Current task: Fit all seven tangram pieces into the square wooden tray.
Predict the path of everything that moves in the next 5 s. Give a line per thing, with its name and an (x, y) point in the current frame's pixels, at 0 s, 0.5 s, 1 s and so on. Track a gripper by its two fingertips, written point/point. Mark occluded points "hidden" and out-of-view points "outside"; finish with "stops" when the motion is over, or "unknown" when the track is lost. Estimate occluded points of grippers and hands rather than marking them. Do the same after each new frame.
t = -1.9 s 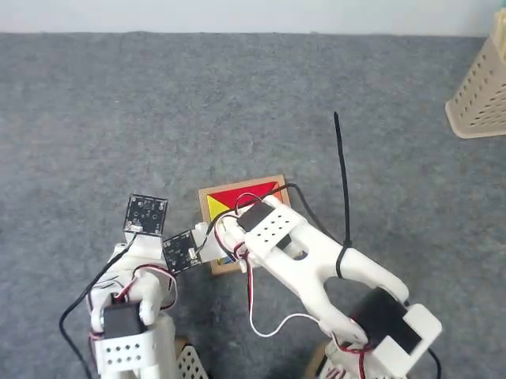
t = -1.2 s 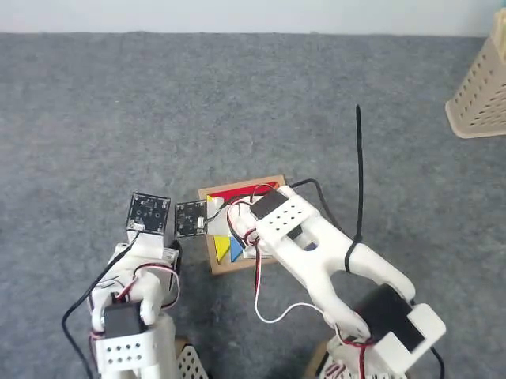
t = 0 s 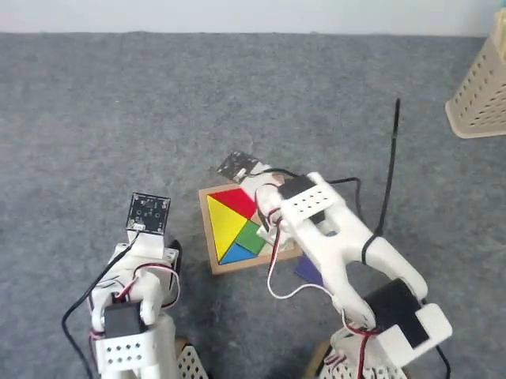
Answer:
purple triangle tangram piece: (311, 272) (311, 272) (311, 272) (311, 272) hidden hidden hidden (342, 238) hidden hidden hidden
right gripper: (270, 238)/(275, 233) (293, 239)/(298, 234) (297, 251)/(302, 247) (296, 264)/(302, 260) (288, 278)/(294, 274) (316, 259)/(322, 256) (333, 240)/(339, 238) (325, 241)/(331, 238) (320, 246)/(326, 242) (316, 250)/(322, 246) (325, 240)/(331, 236)

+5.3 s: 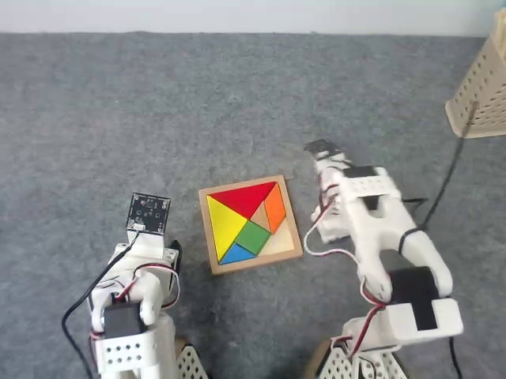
purple triangle tangram piece: hidden (337, 221) (337, 221) (341, 220) (351, 218) (346, 212) (343, 211) (341, 209) (343, 208) (343, 211) (343, 215)
right gripper: (331, 235)/(338, 232) (342, 213)/(349, 212) (319, 226)/(329, 222) (330, 222)/(347, 216) (342, 223)/(362, 219) (331, 214)/(357, 208) (328, 216)/(356, 208) (325, 212)/(355, 205) (329, 209)/(357, 203) (328, 209)/(357, 204) (331, 221)/(356, 214)

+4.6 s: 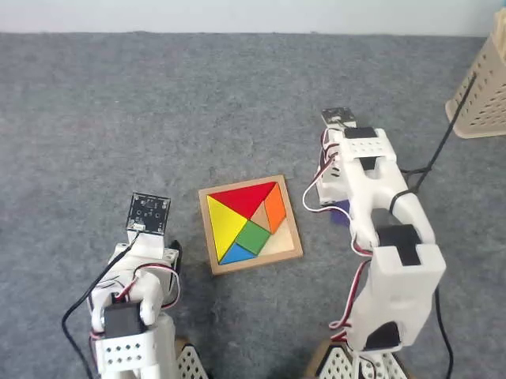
purple triangle tangram piece: (343, 212) (342, 216) hidden (336, 216) (338, 216) (336, 212) hidden (278, 234) (274, 238) (268, 244) (269, 242)
right gripper: (328, 209)/(357, 205) (331, 224)/(356, 216) (322, 231)/(347, 221) (322, 220)/(348, 210) (324, 221)/(349, 212) (321, 214)/(346, 203) (287, 228)/(298, 206) (291, 246)/(283, 221) (294, 252)/(277, 228) (287, 257)/(270, 235) (285, 257)/(270, 233)

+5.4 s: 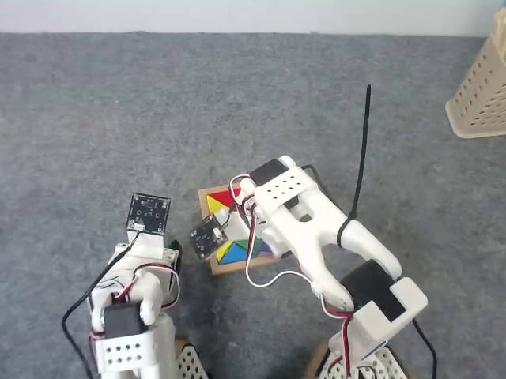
purple triangle tangram piece: (271, 245) (280, 250) (280, 249) (278, 249) (277, 246) (276, 243) stops
right gripper: (285, 257)/(270, 231) (287, 239)/(284, 218) (268, 214)/(280, 205) (273, 237)/(280, 230) (274, 242)/(279, 236) (273, 239)/(278, 233) (274, 239)/(279, 233) (276, 237)/(281, 232) (279, 230)/(284, 225) (289, 220)/(294, 215) (324, 209)/(330, 206)

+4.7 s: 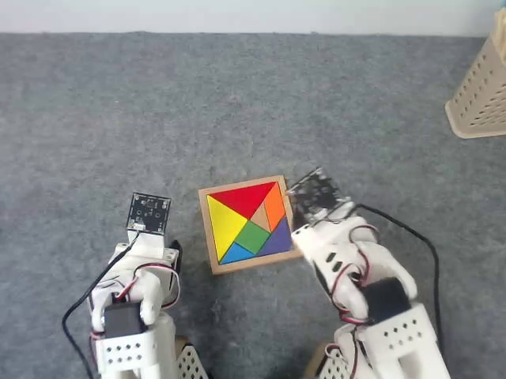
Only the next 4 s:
right gripper: (296, 216)/(303, 211) (342, 205)/(349, 202) (364, 215)/(372, 213) (364, 217)/(371, 216) (358, 230)/(365, 227) (355, 238)/(362, 235) (348, 245)/(355, 242) (346, 249)/(353, 245) (345, 255)/(351, 251)

